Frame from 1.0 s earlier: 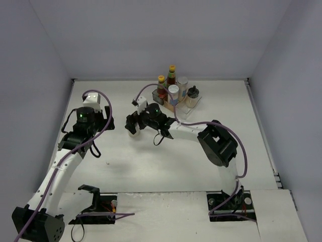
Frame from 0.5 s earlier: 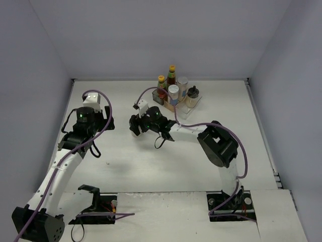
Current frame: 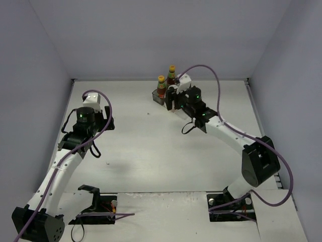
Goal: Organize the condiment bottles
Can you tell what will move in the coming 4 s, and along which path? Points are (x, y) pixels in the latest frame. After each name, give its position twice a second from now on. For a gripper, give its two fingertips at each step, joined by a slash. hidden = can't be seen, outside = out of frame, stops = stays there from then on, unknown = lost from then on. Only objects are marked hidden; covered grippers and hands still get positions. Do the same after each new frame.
black-lidded shaker jar: (170, 100) (180, 100) (185, 102) stops
robot's left gripper: (98, 120)/(113, 119) (98, 120)/(113, 119) (98, 120)/(113, 119) (98, 120)/(113, 119) (98, 120)/(113, 119) (98, 120)/(113, 119) (97, 119)/(112, 119) (94, 125)/(109, 124) (95, 130)/(110, 129)
robot's right gripper: (164, 100)/(174, 95) (181, 96)/(192, 94) (181, 99)/(191, 98) (179, 104)/(189, 103) (177, 105)/(190, 103) (184, 91)/(201, 89) (211, 98)/(231, 100) (215, 110)/(235, 112) (213, 113)/(233, 115)

